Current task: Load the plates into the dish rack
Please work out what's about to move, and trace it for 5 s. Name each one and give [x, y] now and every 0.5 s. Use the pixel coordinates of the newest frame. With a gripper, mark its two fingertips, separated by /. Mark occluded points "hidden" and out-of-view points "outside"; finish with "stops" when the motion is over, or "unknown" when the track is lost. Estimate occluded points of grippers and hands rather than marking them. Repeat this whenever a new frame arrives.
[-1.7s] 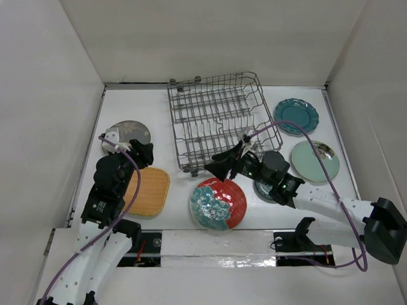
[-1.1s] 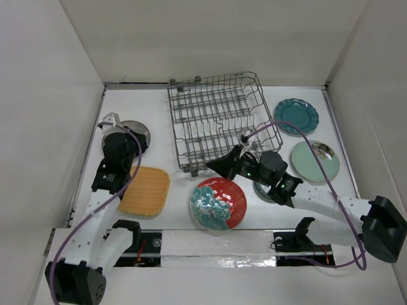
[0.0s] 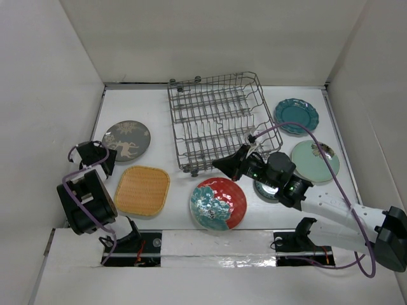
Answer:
gray reindeer plate: [126, 140] [125, 137] [124, 133] [126, 124] [137, 118] [153, 116] [161, 122] [179, 107] [188, 102] [191, 102] hidden
robot's left gripper: [112, 163]/[114, 152] [115, 153]/[115, 151] [112, 149]/[112, 148] [111, 140]/[111, 139] [115, 131]/[115, 130] [130, 129]/[130, 128] [138, 131]/[138, 130] [135, 135]/[142, 130] [159, 137]/[160, 137] [154, 140]/[156, 140] [153, 141]/[155, 141]
robot's right gripper: [212, 162]/[212, 162] [213, 162]/[213, 162] [213, 161]/[213, 161] [208, 164]/[217, 157] [193, 151]/[206, 143] [180, 116]/[193, 112] [176, 120]/[176, 120] [189, 112]/[190, 112] [209, 90]/[211, 90] [201, 100]/[202, 100] [202, 105]/[203, 104]

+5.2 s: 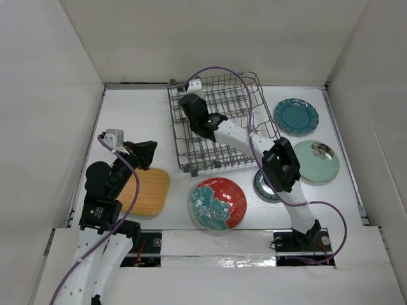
red plate with teal flower: [218, 204] [218, 204] [218, 204] [218, 204] [217, 204] [214, 206] [212, 207] [212, 175] [225, 120] [222, 103] [209, 108]
robot's right gripper: [199, 108]/[201, 108] [192, 113]/[198, 112] [187, 109]/[200, 106] [215, 141]/[215, 141] [236, 197]/[249, 197] [232, 204]/[239, 205] [229, 204]/[229, 204] [234, 180]/[235, 180] [246, 117]/[246, 117] [240, 93]/[240, 93] [219, 100]/[219, 100]

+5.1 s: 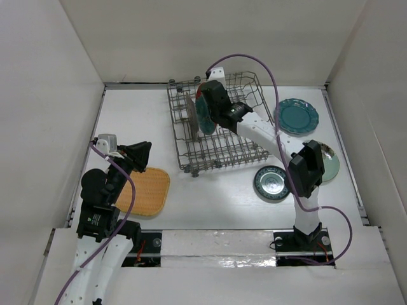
red plate with teal flower: [206, 109] hidden hidden [198, 114] stops
square orange woven plate: [142, 191] [142, 191] [142, 191] [142, 191] [142, 191] [142, 191] [140, 191] [141, 189] [173, 133] [202, 118] [222, 107]
robot's left gripper: [147, 141]/[150, 142] [147, 141]/[150, 142] [147, 141]/[150, 142] [147, 141]/[150, 142] [146, 141]/[147, 141] [144, 140]/[145, 140] [144, 140]/[145, 140] [137, 140]/[139, 140] [130, 141]/[132, 140] stops
robot's right gripper: [219, 101]/[219, 101] [213, 104]/[213, 104] [200, 108]/[207, 107] [197, 99]/[213, 97] [170, 172]/[172, 171] [163, 200]/[174, 200] [160, 198]/[161, 198] [158, 189]/[159, 189] [200, 119]/[201, 119] [255, 72]/[256, 73] [230, 101]/[230, 101]

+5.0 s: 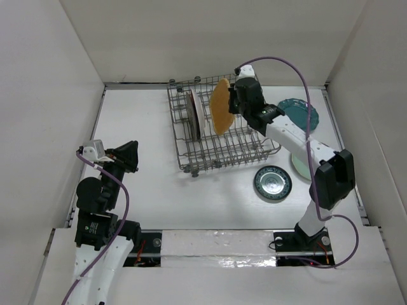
square orange woven plate: [222, 107] [217, 108] [212, 110] stops
small blue patterned plate: [273, 183] [273, 183] [273, 183] [273, 183] [273, 183] [271, 183] [257, 180] [243, 182] [230, 159] [240, 130] [233, 113]
robot's right gripper: [231, 100]/[232, 100] [217, 104]/[218, 104] [211, 103]/[215, 103] [233, 103]/[235, 103] [297, 156]/[304, 163] [283, 172]/[290, 181] [268, 178]/[273, 182] [259, 185]/[259, 185] [231, 184]/[231, 184] [263, 125]/[263, 125] [249, 110]/[249, 110]

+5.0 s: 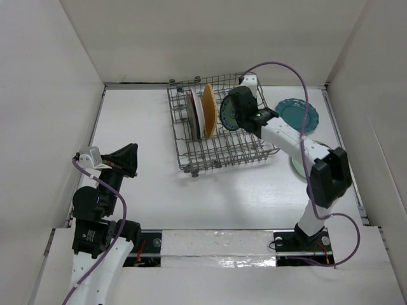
small blue patterned plate: [231, 112] [225, 112] hidden hidden [221, 116] stops
robot's right gripper: [246, 110]/[246, 110] [239, 108]/[239, 108] [236, 111]/[236, 111] [224, 119]/[229, 118] [238, 117]/[243, 118] [320, 148]/[322, 152] [325, 167]/[327, 178] [326, 171]/[326, 180] [328, 181]/[329, 191] [328, 173]/[328, 181] [327, 175]/[327, 175]

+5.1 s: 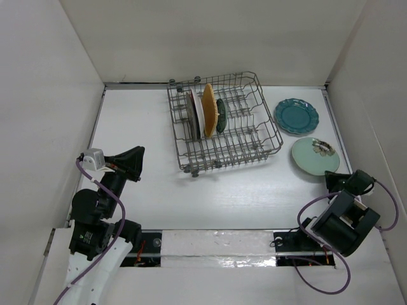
light green flower plate: [315, 156] [327, 147] [302, 125] [267, 111] [239, 100] [239, 102] hidden hidden [233, 109] stops
robot's right gripper: [327, 173]/[327, 173] [339, 163]/[339, 163] [305, 115]/[305, 115] [274, 95]/[274, 95] [253, 93]/[253, 93] [253, 92]/[253, 92] [241, 98]/[241, 98] [234, 100]/[239, 99] [286, 94]/[287, 94] [309, 133]/[312, 145] [302, 125]/[302, 129]

